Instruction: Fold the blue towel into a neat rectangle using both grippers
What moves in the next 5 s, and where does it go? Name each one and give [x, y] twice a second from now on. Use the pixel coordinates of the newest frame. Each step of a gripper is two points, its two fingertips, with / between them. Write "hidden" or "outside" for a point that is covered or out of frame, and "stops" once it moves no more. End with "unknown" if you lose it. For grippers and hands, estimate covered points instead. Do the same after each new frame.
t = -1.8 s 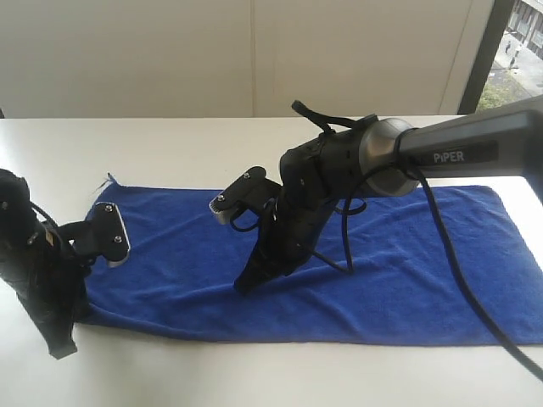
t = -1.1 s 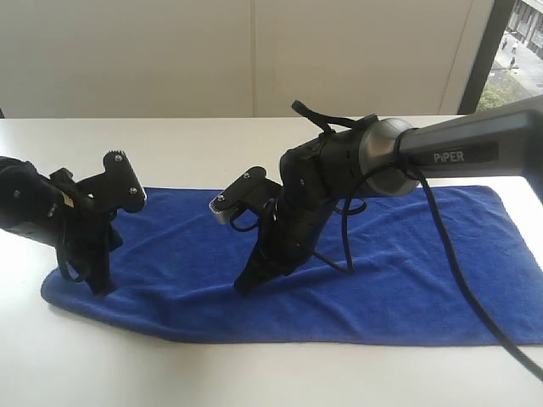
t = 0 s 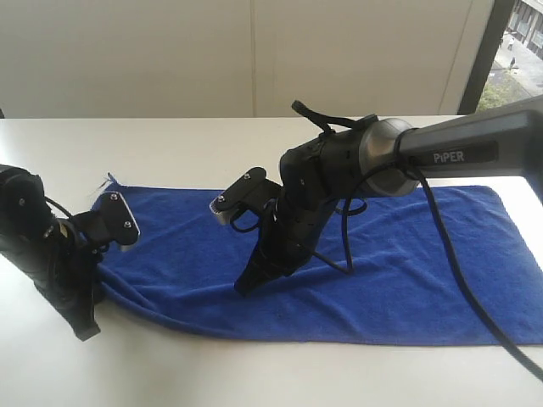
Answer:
robot's left gripper: [112, 275]/[113, 278] [127, 248]/[129, 250] [154, 207]/[156, 209] [102, 197]/[111, 197] [120, 224]/[150, 214] [125, 229]/[154, 219] [143, 226]/[162, 219] [139, 227]/[167, 216] [151, 225]/[161, 220] [118, 245]/[121, 245] [54, 285]/[58, 284]

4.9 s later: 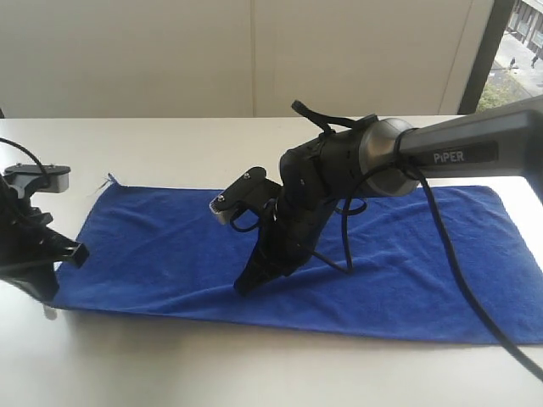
blue towel: [305, 262] [295, 270] [285, 277] [278, 282] stops
robot's left gripper: [64, 271]/[69, 271] [40, 327]/[45, 327] [6, 334]/[52, 339] [21, 303]/[52, 304] [44, 326]/[48, 326] [41, 343]/[45, 343] [47, 252]/[50, 252] [8, 147]/[12, 147] outside stops
robot's right gripper: [271, 271]/[272, 271] [271, 271]/[271, 271] [271, 212]/[271, 212] [369, 214]/[370, 214] [435, 269]/[435, 269] [476, 283]/[476, 283] [499, 295]/[499, 295] [520, 325]/[520, 325] outside [507, 306]/[507, 306] [506, 320]/[506, 320]

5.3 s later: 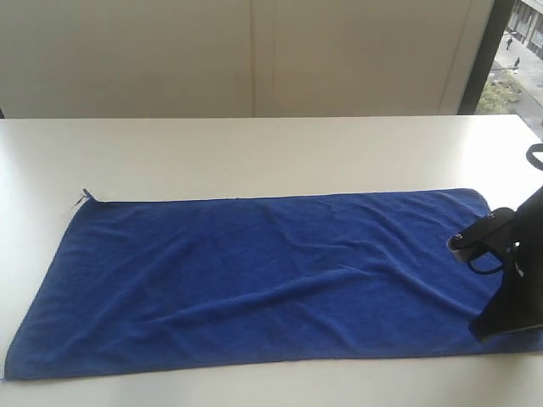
blue towel: [281, 284] [283, 286] [283, 286] [283, 286] [283, 286] [289, 285] [297, 284] stops
robot's right gripper: [527, 333]/[527, 333] outside [523, 254]/[523, 254] [474, 252]/[474, 252] [493, 257]/[493, 257] [510, 260]/[510, 260] [531, 258]/[531, 257] [534, 202]/[534, 202] outside outside outside

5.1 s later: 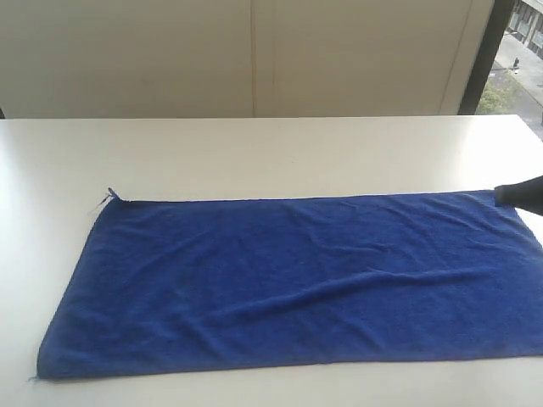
blue towel: [301, 284] [301, 284] [301, 284] [301, 284] [301, 284] [301, 284] [292, 285] [263, 287] [221, 287] [199, 287] [192, 287]
robot's right gripper: [539, 208]/[539, 208] [497, 238]/[497, 238] outside [531, 248]/outside [530, 261]/outside [526, 260]/[539, 261] [520, 257]/[522, 257] [377, 228]/[378, 228] [242, 208]/[243, 207] [130, 223]/[132, 222] [105, 229]/[106, 228]

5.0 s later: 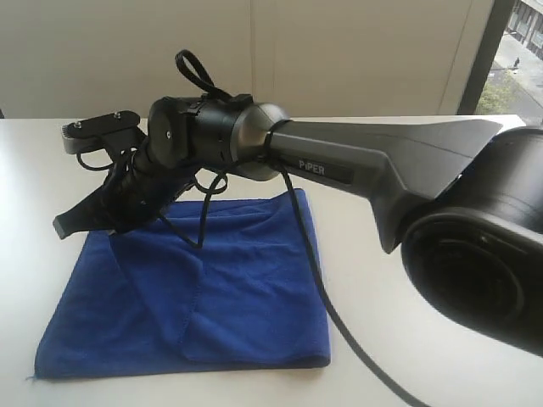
blue towel: [192, 287] [192, 287] [192, 287] [192, 287] [204, 288] [248, 291] [277, 301] [283, 304] stops
robot's left gripper: outside outside outside outside outside outside outside outside [6, 131]/[10, 131] [163, 238]/[166, 240] [275, 227]/[277, 230]
robot's right gripper: [105, 229]/[106, 228] [90, 224]/[131, 202] [252, 218]/[265, 207] [288, 266]/[288, 266] [307, 274]/[307, 274] [351, 284]/[351, 284] [384, 281]/[384, 281] [375, 227]/[375, 227] [374, 242]/[374, 241] [371, 236]/[372, 236] [381, 245]/[381, 245]

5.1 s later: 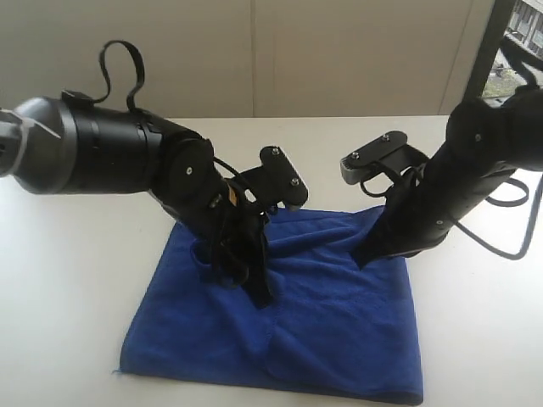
robot's left gripper: [278, 237]/[280, 239] [277, 240]/[293, 261] [276, 255]/[289, 274] [278, 268]/[279, 270] [276, 252]/[277, 254] [286, 260]/[311, 278] [288, 253]/[308, 268] [292, 262]/[299, 268] [284, 274]/[288, 277] [236, 282]/[239, 285] [206, 308]/[210, 311]
robot's right gripper: [381, 252]/[381, 252] [379, 279]/[379, 279] [379, 281]/[379, 281] [378, 281]/[378, 281] stops

